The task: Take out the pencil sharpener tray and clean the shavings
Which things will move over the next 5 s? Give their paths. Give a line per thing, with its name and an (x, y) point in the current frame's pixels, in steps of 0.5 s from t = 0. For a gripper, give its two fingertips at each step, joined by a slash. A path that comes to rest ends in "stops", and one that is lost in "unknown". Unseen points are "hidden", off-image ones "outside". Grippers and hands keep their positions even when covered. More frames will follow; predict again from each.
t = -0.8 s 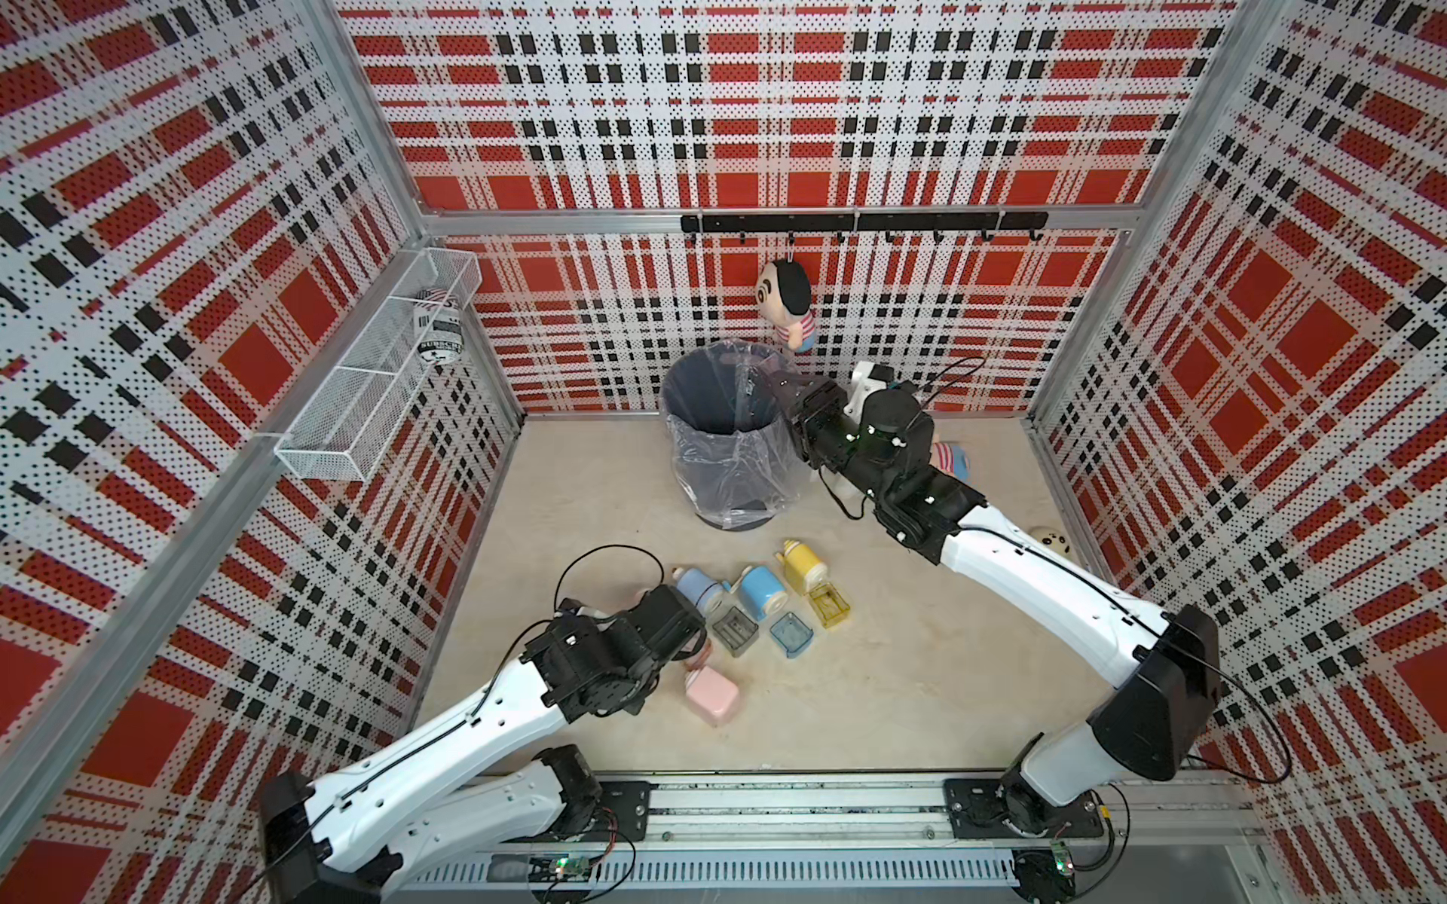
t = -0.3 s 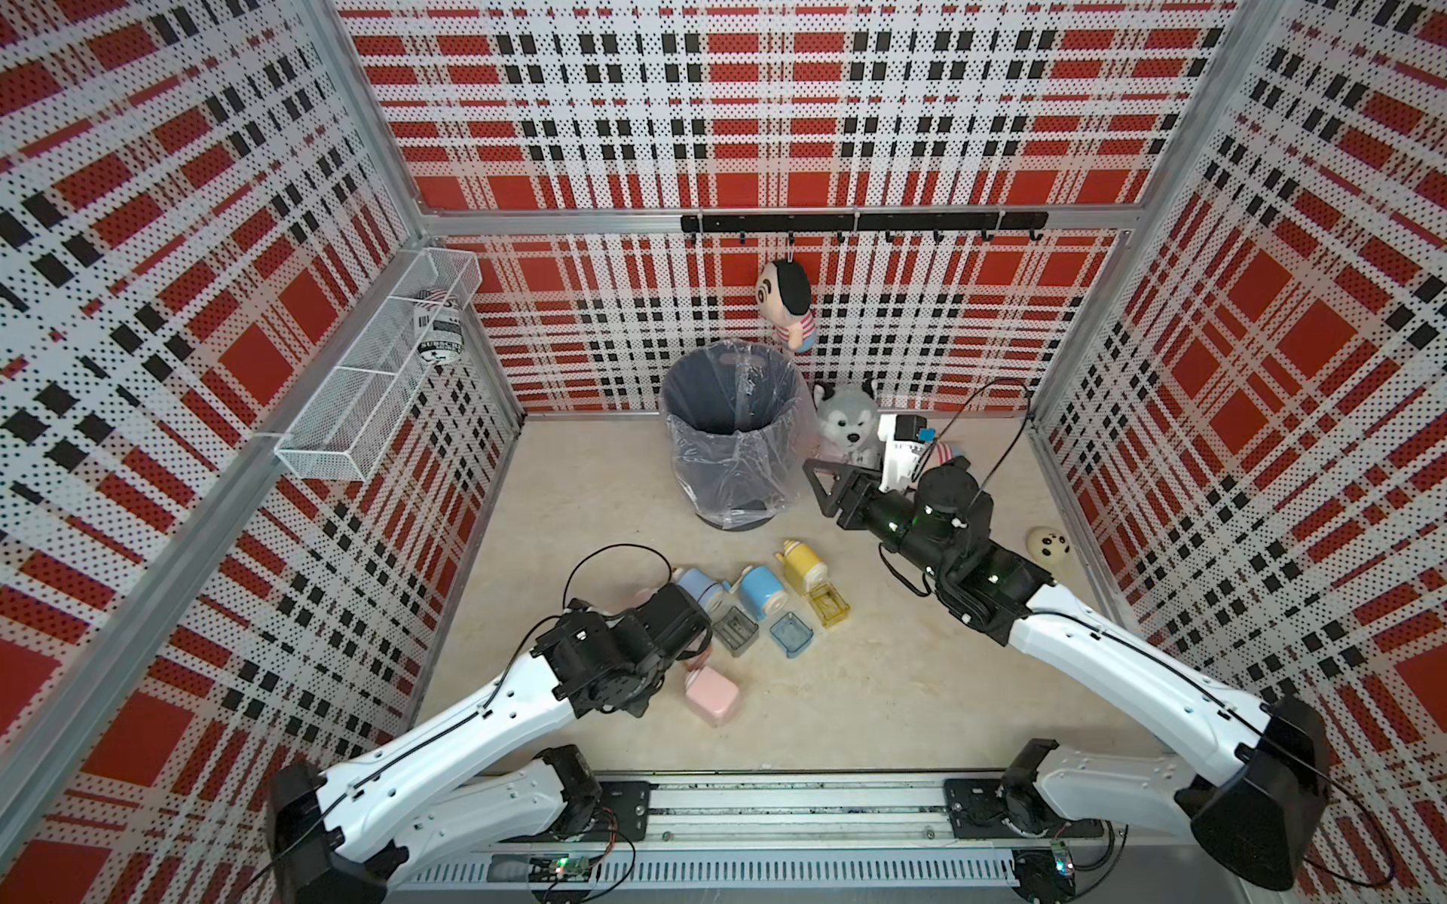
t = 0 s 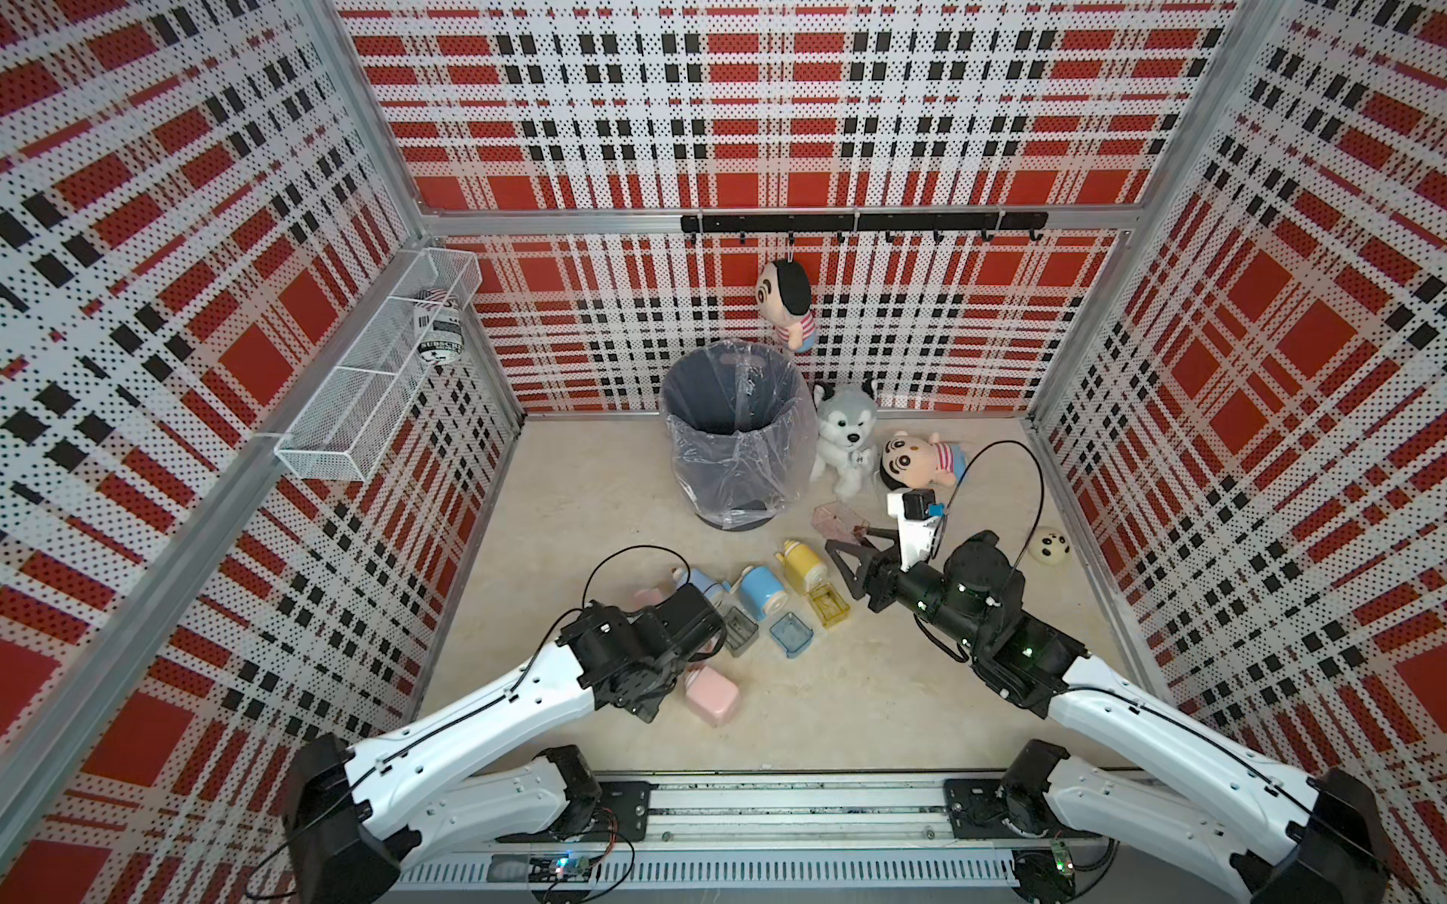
translucent pink sharpener tray: (837, 522) (809, 633) (792, 688) (776, 704) (769, 710) stops
robot's left gripper: (652, 688)/(690, 630) (673, 712)/(713, 656) (678, 715)/(716, 658) (685, 713)/(722, 656) (688, 720)/(725, 663) (677, 715)/(713, 658) (666, 701)/(700, 643) (664, 697)/(698, 639) (658, 680)/(692, 623) (614, 605)/(651, 551) (588, 548)/(642, 514)
robot's right gripper: (827, 544)/(851, 532) (813, 654)/(832, 628) (793, 718)/(809, 687) (777, 732)/(792, 699) (771, 739)/(785, 705) (768, 740)/(782, 706) (763, 740)/(778, 704) (766, 743)/(784, 703) (764, 748)/(785, 698) (770, 697)/(807, 639) (793, 635)/(841, 588)

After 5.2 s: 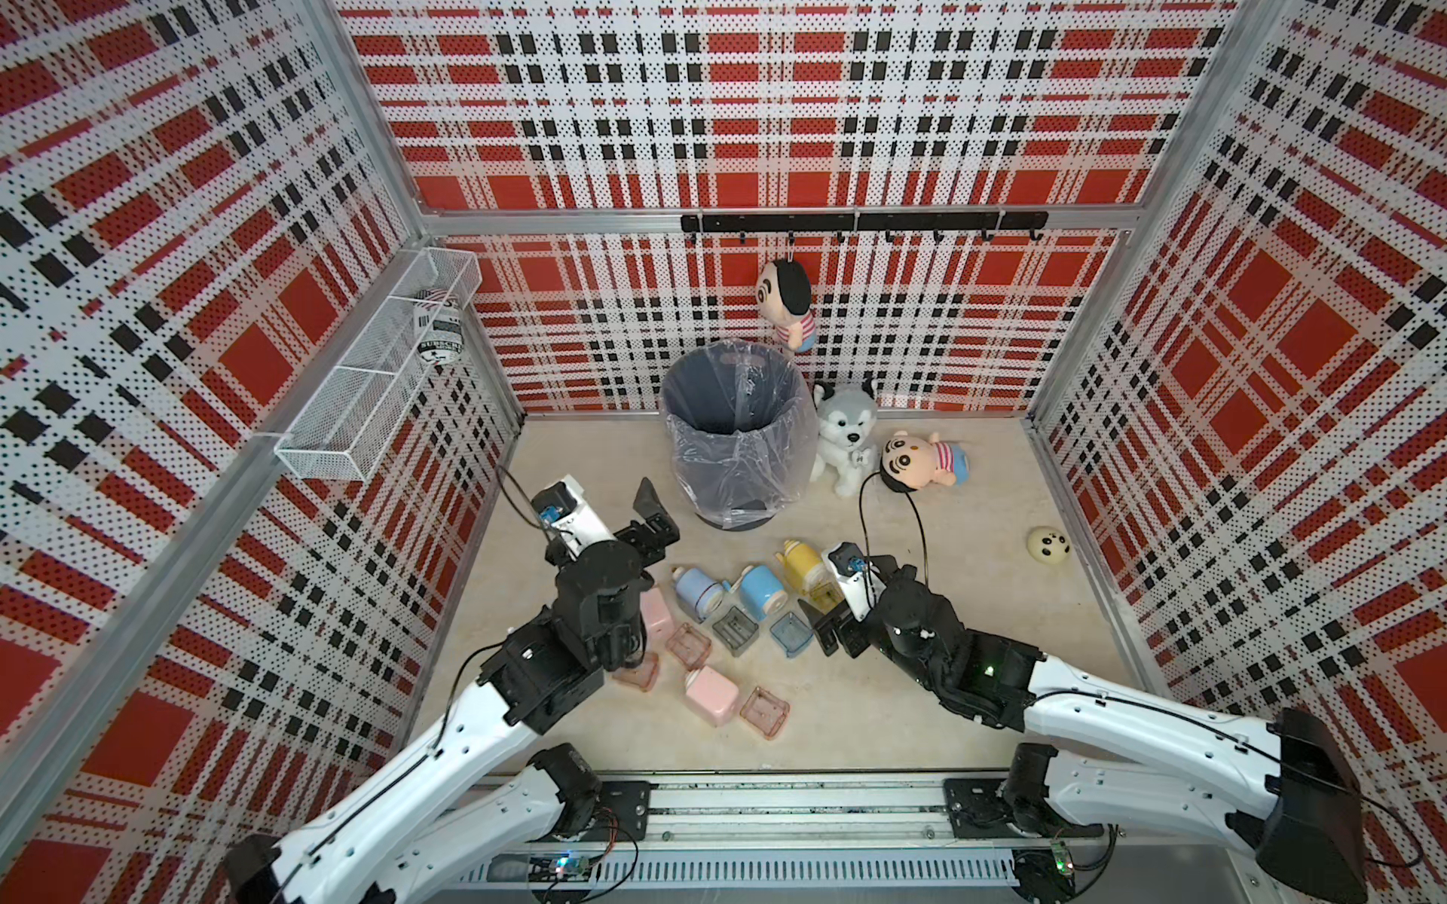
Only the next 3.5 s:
robot's left gripper: (585, 513)/(646, 483) (488, 504)/(539, 465) (513, 534)/(570, 508) (538, 534)/(595, 520) (560, 535)/(620, 526) (550, 526)/(608, 514) stops
robot's right gripper: (803, 601)/(853, 560) (896, 504)/(959, 489) (961, 510)/(1026, 513) (1000, 530)/(1062, 547) (991, 531)/(1051, 546) (969, 536)/(1025, 545) (942, 519)/(999, 520) (943, 520)/(999, 521)

